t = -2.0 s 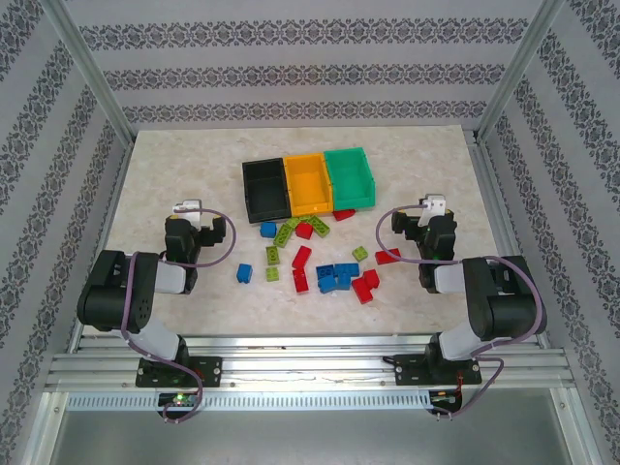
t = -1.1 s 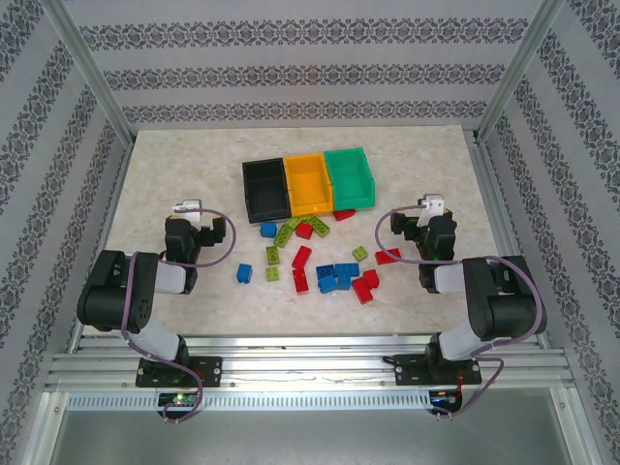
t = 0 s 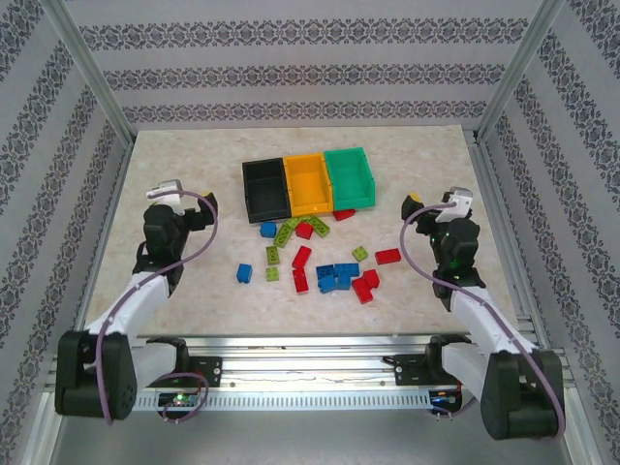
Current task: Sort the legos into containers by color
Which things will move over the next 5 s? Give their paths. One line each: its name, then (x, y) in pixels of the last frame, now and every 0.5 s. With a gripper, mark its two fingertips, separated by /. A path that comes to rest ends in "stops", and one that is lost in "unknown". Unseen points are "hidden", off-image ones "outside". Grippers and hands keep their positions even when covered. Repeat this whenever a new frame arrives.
long red brick: (387, 257) (387, 257) (382, 257) (376, 257) (371, 258) (372, 259) (373, 260) (367, 244) (357, 215) (347, 187) (345, 181)
robot's left gripper: (172, 199)/(206, 194) (191, 230)/(221, 220) (192, 259)/(223, 248) (190, 262)/(221, 252) (190, 262)/(221, 252) (190, 262)/(222, 252) (191, 261)/(222, 251) (191, 261)/(222, 252) (188, 261)/(220, 252) stops
robot's right gripper: (414, 194)/(448, 199) (397, 235)/(418, 247) (387, 257)/(408, 268) (376, 250)/(398, 258) (365, 244)/(384, 249) (367, 249)/(384, 257) (369, 251)/(383, 260) (374, 251)/(380, 255) (370, 186)/(376, 189) (354, 163)/(369, 168) (359, 230)/(375, 232)

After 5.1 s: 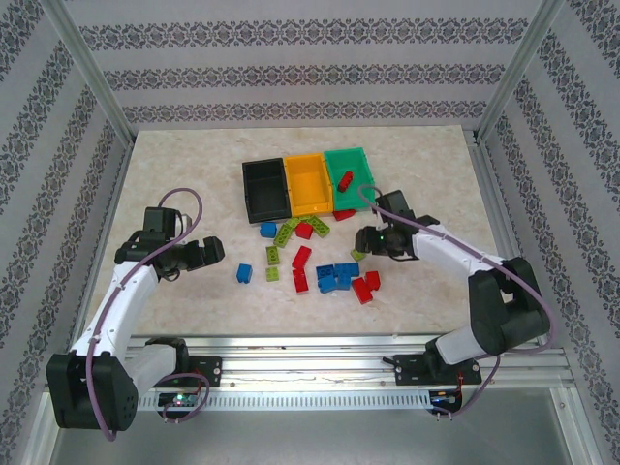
long red brick: (345, 181) (345, 181) (345, 181) (343, 178) (341, 174) hidden hidden hidden hidden hidden (335, 164)
square red brick: (373, 281) (373, 281) (373, 280) (361, 242) (349, 204) hidden hidden hidden hidden hidden (343, 186)
long red brick: (344, 213) (344, 213) (344, 213) (344, 213) (344, 213) hidden hidden hidden hidden hidden (344, 177)
robot's right gripper: (360, 244)/(376, 245) (367, 274)/(382, 275) (369, 274)/(378, 275) (362, 190)/(372, 192) (351, 191)/(365, 193) (351, 216)/(364, 218) (344, 203)/(359, 204) (335, 214)/(355, 210) (337, 218)/(347, 216) (344, 203)/(350, 202) (342, 169)/(360, 173)

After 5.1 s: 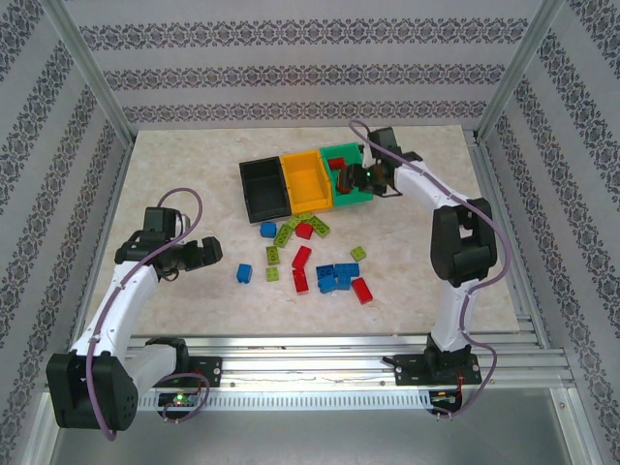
robot's left gripper: (182, 262)/(215, 253) (187, 262)/(219, 252) (234, 259)/(266, 254) (280, 222)/(305, 225) (293, 228)/(314, 234) (294, 231)/(311, 235) (296, 230)/(309, 235) (298, 229)/(309, 233) (314, 200)/(325, 203) (334, 170)/(354, 174) (297, 211)/(318, 216)
robot's right gripper: (344, 182)/(361, 186) (362, 229)/(380, 230) (360, 248)/(377, 249) (358, 244)/(376, 244) (362, 243)/(380, 245) (363, 242)/(381, 244) (363, 242)/(381, 243) (363, 242)/(381, 244) (366, 242)/(384, 245) (366, 242)/(384, 244) (360, 249)/(375, 253)

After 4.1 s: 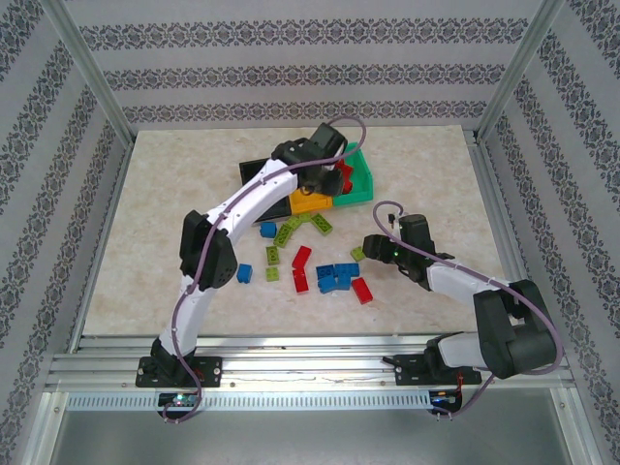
long red brick: (362, 291) (362, 291) (362, 291) (362, 291) (363, 290) (368, 268) (364, 212) (350, 168) (347, 168) (343, 169) hidden
robot's left gripper: (323, 186)/(334, 188) (331, 173)/(352, 177) (288, 220)/(310, 225) (277, 256)/(297, 258) (277, 260)/(296, 261) (276, 257)/(295, 259) (280, 260)/(299, 261) (281, 264)/(300, 265) (288, 256)/(309, 259) (294, 258)/(308, 262) (300, 249)/(308, 252)
robot's right gripper: (367, 242)/(384, 245) (366, 242)/(384, 245) (355, 256)/(370, 261) (364, 282)/(383, 287) (355, 295)/(374, 296) (360, 291)/(368, 291) (361, 208)/(369, 210) (348, 173)/(361, 177) (363, 222)/(377, 225) (370, 242)/(384, 245) (372, 242)/(387, 244)

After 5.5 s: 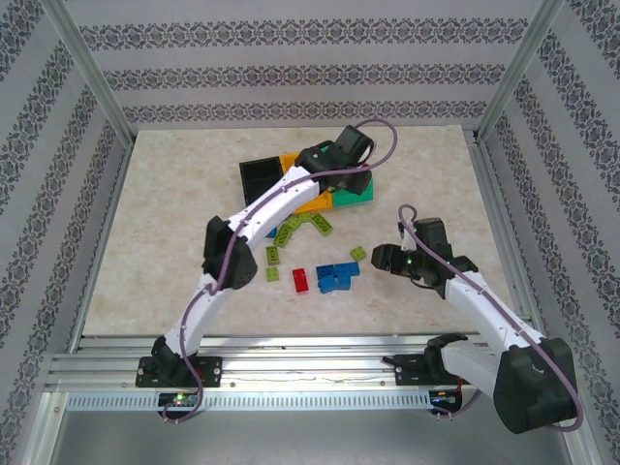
long red brick: (361, 174) (356, 182) (355, 187) stops
long red brick: (300, 281) (300, 281) (300, 281) (300, 281) hidden hidden hidden (337, 174) (339, 180) stops
robot's left gripper: (350, 176)/(359, 179) (333, 165)/(354, 171) (304, 194)/(326, 198) (257, 248)/(279, 248) (238, 259)/(259, 255) (240, 262)/(261, 258) (244, 267)/(265, 262) (245, 273)/(266, 268) (238, 277)/(259, 271) (234, 271)/(255, 266) (247, 268)/(255, 268)
robot's right gripper: (373, 256)/(387, 260) (364, 272)/(378, 275) (343, 285)/(357, 285) (302, 281)/(316, 277) (295, 282)/(310, 276) (293, 286)/(303, 281) (312, 239)/(322, 238) (337, 172)/(349, 174) (340, 194)/(355, 196) (359, 238)/(374, 239) (369, 260)/(384, 262)

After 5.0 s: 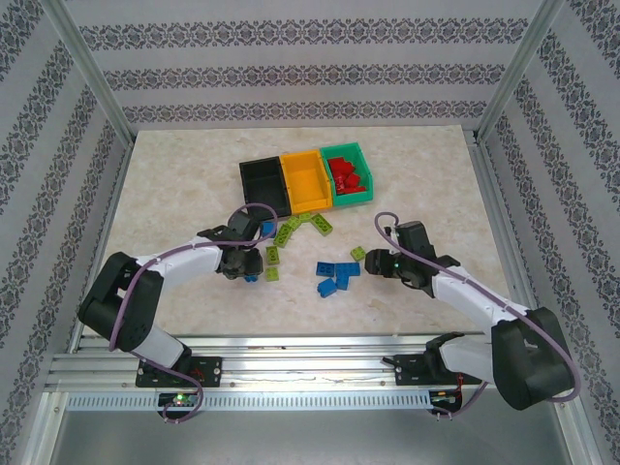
square blue brick: (251, 273) (258, 236) (261, 199) (263, 193) (264, 189) (264, 189) (264, 189) (264, 189) (264, 190) (271, 202) (274, 200)
square blue brick: (343, 282) (343, 282) (343, 282) (343, 282) (343, 282) hidden hidden hidden hidden (267, 180) (267, 180)
robot's left gripper: (247, 268)/(255, 268) (253, 231)/(262, 231) (253, 189)/(268, 189) (249, 220)/(267, 218) (242, 262)/(259, 257) (253, 267)/(270, 262) (257, 269)/(273, 265) (258, 270)/(274, 266) (257, 268)/(273, 264) (247, 282)/(264, 277) (250, 274)/(267, 269)
robot's right gripper: (369, 260)/(384, 262) (369, 256)/(384, 257) (367, 257)/(383, 258) (356, 267)/(372, 267) (342, 279)/(358, 277) (338, 276)/(354, 274) (333, 277)/(348, 276) (336, 273)/(345, 273) (281, 202)/(290, 201) (272, 179)/(285, 180) (335, 231)/(349, 231)

